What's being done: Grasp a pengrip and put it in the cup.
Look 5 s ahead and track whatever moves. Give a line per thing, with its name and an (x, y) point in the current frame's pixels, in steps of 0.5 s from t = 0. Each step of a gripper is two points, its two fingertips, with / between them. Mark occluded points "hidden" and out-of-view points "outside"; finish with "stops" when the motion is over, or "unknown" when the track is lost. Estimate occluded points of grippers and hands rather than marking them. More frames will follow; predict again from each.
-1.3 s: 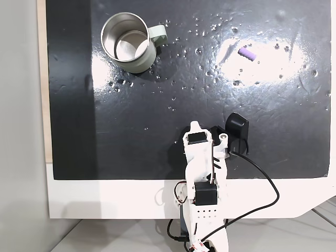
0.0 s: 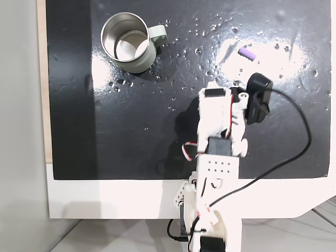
purple pen grip: (247, 54) hidden hidden hidden (247, 54) (243, 60) (233, 49) (223, 37) hidden hidden hidden
gripper: (215, 81)/(215, 81) (235, 67)/(238, 57) (244, 62)/(248, 50) (241, 64)/(245, 53) (248, 61)/(253, 50) (246, 67)/(250, 59) (239, 63)/(239, 63) (210, 34)/(210, 33) (132, 28)/(132, 27) (107, 37)/(106, 37) (121, 34)/(114, 10)

